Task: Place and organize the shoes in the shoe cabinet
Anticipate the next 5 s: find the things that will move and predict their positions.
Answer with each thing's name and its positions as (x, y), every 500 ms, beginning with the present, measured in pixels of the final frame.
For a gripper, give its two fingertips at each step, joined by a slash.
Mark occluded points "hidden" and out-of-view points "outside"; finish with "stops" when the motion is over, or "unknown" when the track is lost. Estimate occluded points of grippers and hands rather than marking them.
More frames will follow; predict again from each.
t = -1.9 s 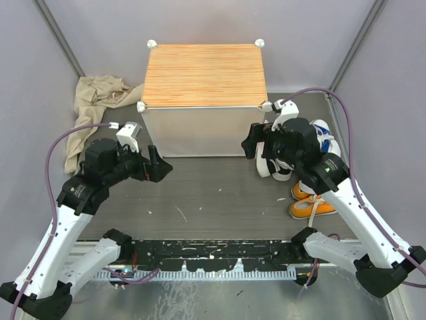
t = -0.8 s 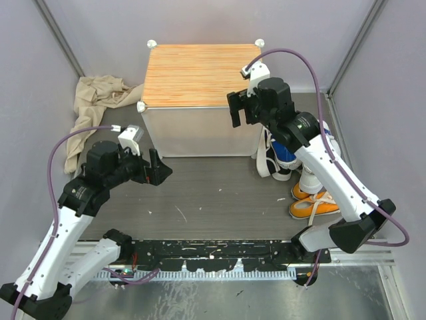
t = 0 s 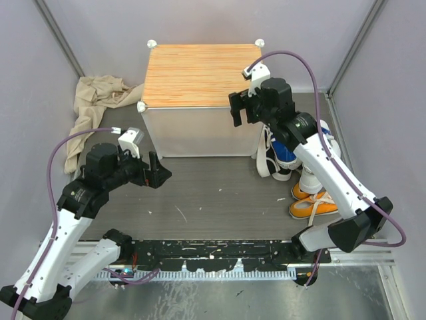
translucent white cabinet door: (202, 131) (202, 136) (197, 149) (178, 170) (169, 179) (141, 185) (134, 185) stops
blue sneaker: (284, 148) (284, 148) (284, 148) (284, 148) (284, 148) (284, 148) (284, 148) (284, 148) (282, 150) (271, 160) (230, 170)
robot's left gripper: (148, 167)/(169, 173) (148, 168)/(169, 173) (141, 158)/(161, 168) (155, 131)/(172, 141) (174, 141)/(195, 152) (161, 148)/(185, 160) (150, 149)/(173, 164) (153, 153)/(175, 169) (155, 154)/(177, 170) (155, 154)/(177, 169) (154, 150)/(176, 165)
robot's right gripper: (232, 112)/(256, 102) (232, 127)/(254, 116) (227, 169)/(241, 154) (220, 226)/(218, 203) (222, 197)/(236, 177) (266, 151)/(296, 146) (276, 149)/(300, 151) (281, 150)/(294, 151) (286, 154)/(288, 154) (287, 162)/(289, 162) (257, 165)/(259, 164)

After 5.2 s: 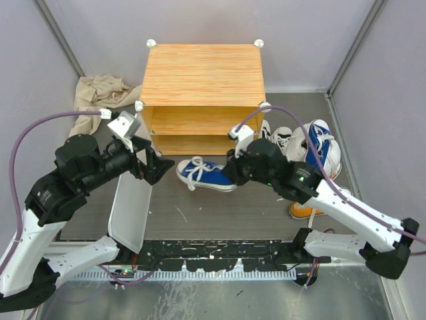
blue sneaker: (207, 175) (185, 141) (179, 128) (174, 118) hidden hidden hidden hidden hidden (162, 107) (162, 107)
robot's left gripper: (151, 144)/(173, 161) (145, 146)/(167, 165) (139, 146)/(162, 164) (128, 149)/(153, 165) (122, 155)/(148, 170) (119, 159)/(145, 174) (120, 161)/(146, 175) (119, 162)/(145, 176) stops
robot's right gripper: (223, 170)/(225, 169) (202, 144)/(204, 143) (192, 135)/(194, 134) (181, 123)/(183, 123) (171, 113)/(173, 113) (169, 114)/(170, 115) (159, 110)/(170, 111) (155, 114)/(171, 115) (152, 113)/(166, 112) (153, 119)/(167, 118) (199, 139)/(216, 137)

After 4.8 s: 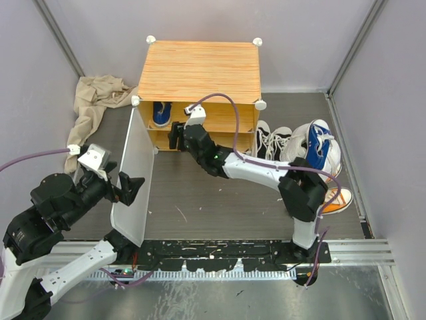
blue sneaker: (317, 147) (317, 147) (317, 147) (316, 147) (305, 149) (286, 158) (257, 174) (227, 159) (211, 141) (200, 126) (196, 117)
robot's left gripper: (118, 164)/(143, 178) (117, 165)/(143, 179) (124, 170)/(148, 185) (126, 171)/(149, 186) (124, 170)/(148, 185) (121, 170)/(146, 184) (122, 166)/(148, 179) (123, 165)/(149, 177) (122, 165)/(148, 177) (120, 166)/(146, 179) (118, 171)/(144, 184)
robot's right gripper: (169, 135)/(184, 133) (257, 137)/(278, 141) (310, 157)/(329, 167) (317, 160)/(323, 164) (318, 160)/(319, 161) (302, 168)/(304, 169) (278, 177)/(280, 177) (252, 158)/(253, 158) (230, 145)/(231, 145) (216, 137)/(218, 137) (204, 132)/(206, 132)

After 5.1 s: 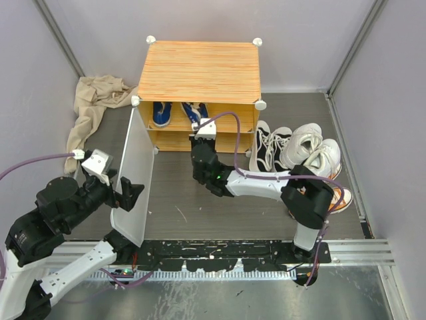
blue sneaker: (196, 115) (193, 110) (191, 105) (188, 103) hidden (185, 103) stops
robot's left gripper: (118, 172)/(143, 185) (116, 175)/(141, 189) (114, 178)/(139, 192) (112, 180)/(137, 194) (111, 181)/(136, 195) (109, 182)/(134, 196) (110, 182)/(135, 196) (117, 182)/(140, 197) (120, 181)/(143, 196) (122, 179)/(146, 194) (124, 178)/(147, 192)
robot's right gripper: (202, 129)/(203, 129) (191, 115)/(192, 115) (191, 111)/(192, 111) (182, 108)/(186, 109) (169, 112)/(186, 113) (164, 117)/(184, 115) (232, 152)/(253, 151) (295, 149)/(315, 157) (295, 150)/(312, 157) (304, 136)/(320, 144) (307, 141)/(318, 148)

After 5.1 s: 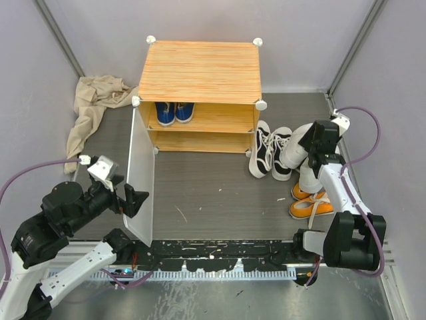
white sneaker: (300, 145) (300, 145) (299, 145) (296, 142) (288, 161) (274, 175) (259, 174) (246, 174) (221, 196) (210, 201) (205, 198)
white sneaker: (321, 166) (321, 166) (319, 164) (316, 160) (311, 177) (299, 188) (284, 185) (271, 181) (246, 195) (235, 197) (229, 194)
robot's right gripper: (305, 140)/(317, 147) (307, 148)/(320, 156) (301, 146)/(313, 155) (302, 149)/(304, 150) (305, 162)/(307, 163) (290, 181)/(292, 181) (277, 178)/(279, 178) (263, 173)/(265, 173) (238, 195)/(239, 195) (212, 198)/(229, 191) (204, 206)/(218, 195)

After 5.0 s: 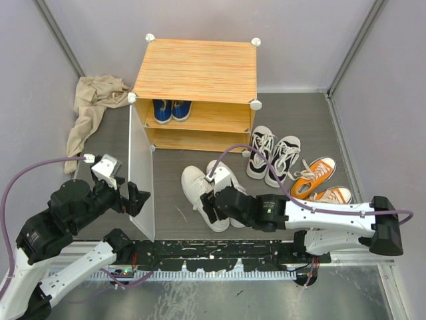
white sneaker: (204, 198) (204, 198) (204, 198) (199, 185) (205, 155) (214, 128) (209, 118) (208, 112) stops
robot's left gripper: (125, 180)/(149, 192) (122, 181)/(146, 192) (121, 181)/(146, 192) (118, 183)/(143, 194) stops
robot's right gripper: (204, 208)/(218, 197) (211, 224)/(220, 212) (207, 221)/(208, 220) (198, 213)/(199, 212) (201, 177)/(202, 176) (204, 142)/(205, 142) (199, 123)/(201, 122) (194, 119)/(210, 112) (194, 113)/(214, 105) (196, 123)/(217, 117) (208, 119)/(211, 118)

